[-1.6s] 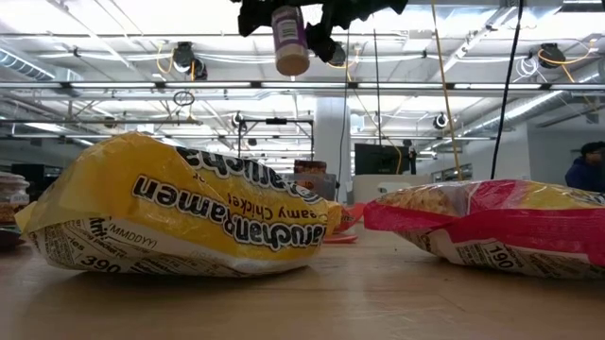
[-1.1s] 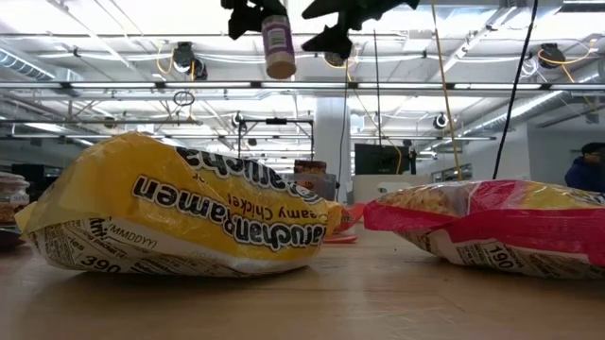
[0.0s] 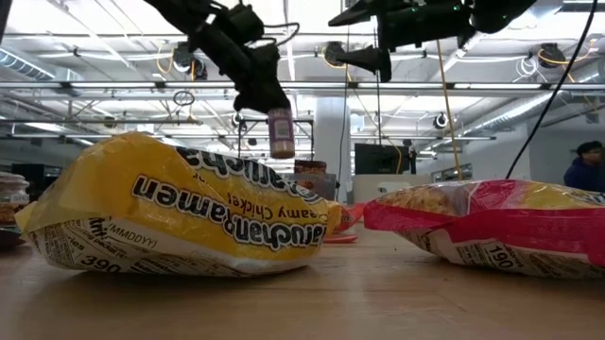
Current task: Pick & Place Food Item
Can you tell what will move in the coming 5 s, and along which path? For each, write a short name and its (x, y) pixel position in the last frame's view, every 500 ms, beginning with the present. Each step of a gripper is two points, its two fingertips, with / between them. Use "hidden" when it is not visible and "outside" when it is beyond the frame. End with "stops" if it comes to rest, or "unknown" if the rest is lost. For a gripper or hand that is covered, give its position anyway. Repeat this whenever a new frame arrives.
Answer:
spice bottle with purple label: (281, 130) (281, 142) (281, 153) (282, 165) (283, 176) (284, 182) (284, 182) hidden hidden hidden hidden
robot's left gripper: (281, 116)/(288, 106) (286, 129)/(295, 122) (285, 141)/(293, 136) (283, 155)/(293, 151) (285, 152)/(295, 149) (285, 164)/(295, 162) (283, 170)/(294, 168) (282, 170)/(295, 168) (283, 170)/(295, 167) (283, 156)/(298, 153) (284, 134)/(297, 129)

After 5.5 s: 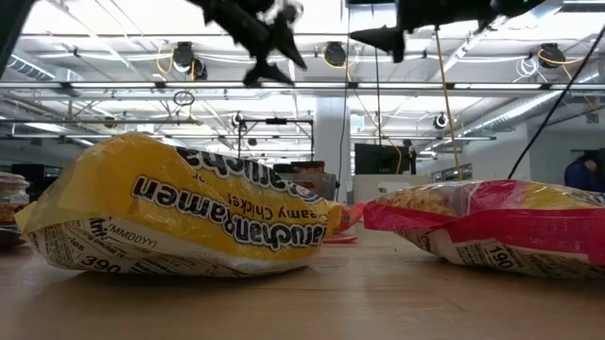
red-orange ramen packet: (323, 217) (323, 217) (323, 217) (323, 217) (323, 217) (323, 217) (323, 217) (323, 217) (321, 216) (315, 215) (302, 178)
robot's left gripper: (296, 85)/(307, 68) outside (245, 34)/(263, 6) (230, 63)/(241, 36) (227, 97)/(233, 76) (231, 99)/(235, 82) (239, 92)/(243, 75) stops
robot's right gripper: (346, 10)/(348, 42) (394, 15)/(392, 55) (392, 52)/(389, 96) (384, 97)/(388, 144) (358, 125)/(374, 172) (352, 170)/(376, 214) (330, 187)/(357, 229) (330, 199)/(350, 232) (338, 212)/(347, 225) (342, 217)/(342, 217) (325, 161)/(325, 161)

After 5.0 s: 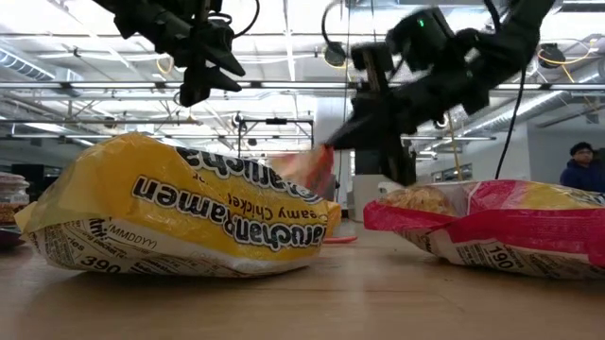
red-orange ramen packet: (302, 178) (298, 141) (295, 105) (293, 73) (295, 61) (297, 55) (298, 54) (299, 52) (297, 52) (295, 53) (276, 54)
robot's left gripper: (240, 90)/(243, 75) (251, 61)/(251, 48) (264, 18)/(260, 5) (280, 16)/(272, 3) (281, 17)/(274, 3) (280, 26)/(273, 11) (286, 41)/(280, 27) (293, 31)/(286, 18) (289, 21)/(288, 20) (279, 22)/(279, 21) (253, 27)/(253, 27)
robot's right gripper: (325, 161)/(325, 161) (306, 85)/(306, 85) (303, 45)/(303, 45) (306, 21)/(306, 21) (293, 8)/(293, 8) outside (294, 1)/(294, 1) outside outside outside/(295, 5) outside/(294, 35)

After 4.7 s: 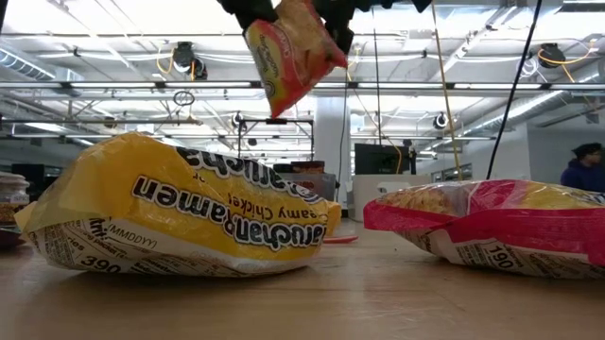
red-orange ramen packet: (294, 53) (265, 55) (240, 58) (235, 67) (234, 75) (241, 82) (248, 89) (242, 109) (227, 138) (223, 141) (225, 158)
robot's left gripper: (273, 20)/(273, 20) (245, 28)/(245, 28) (224, 29)/(224, 29) (216, 42)/(216, 42) (224, 49)/(224, 49) (242, 63)/(242, 63) (245, 68)/(245, 68) (223, 92)/(223, 92) (223, 119)/(223, 119) (220, 122)/(220, 122) (223, 138)/(223, 138)
robot's right gripper: outside/(293, 16) (294, 12)/(295, 45) (295, 32)/(299, 60) (296, 65)/(304, 89) (307, 89)/(313, 113) (310, 83)/(314, 106) (304, 74)/(308, 100) stops

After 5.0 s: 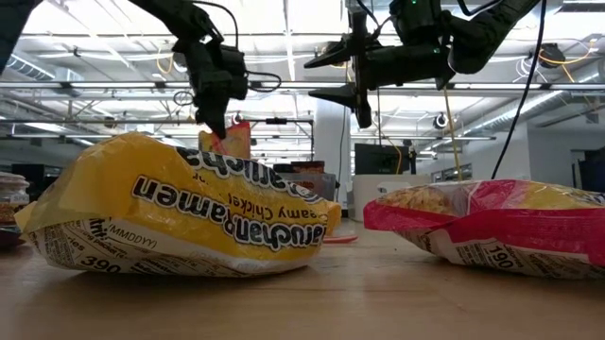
red-orange ramen packet: (225, 158) (229, 170) (229, 173) (227, 177) (229, 184) stops
robot's left gripper: (223, 138)/(223, 138) (225, 150)/(225, 150) (226, 154)/(226, 154) (223, 156)/(224, 156) (223, 157)/(226, 154) (229, 132)/(234, 129) (248, 56)/(253, 47) (255, 22)/(261, 6) outside outside (217, 4)/outside
robot's right gripper: (304, 76)/(308, 101) (304, 76)/(308, 101) (304, 77)/(308, 101) (304, 78)/(308, 102) (304, 77)/(308, 101) (304, 80)/(309, 104) (304, 82)/(309, 105) (306, 88)/(313, 110) (306, 88)/(313, 110) (306, 86)/(312, 108) (310, 88)/(317, 109)

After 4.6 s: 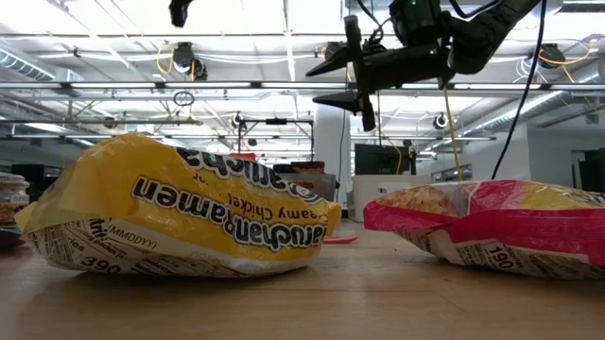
robot's left gripper: outside (220, 8)/outside (237, 42)/(241, 19) (246, 35)/(247, 10) (218, 31)/(216, 5) (162, 48)/(155, 24) (108, 54)/(82, 30) (109, 82)/(72, 73) (93, 108)/(36, 98) (77, 133)/outside outside
robot's right gripper: (306, 85)/(313, 107) (311, 89)/(318, 110) (305, 82)/(312, 105) (299, 45)/(301, 71) (288, 14)/(289, 42) outside/(283, 24) (272, 34)/(282, 58) (274, 43)/(286, 65) (325, 18)/(335, 41) (352, 23)/(359, 48) (352, 24)/(357, 45)

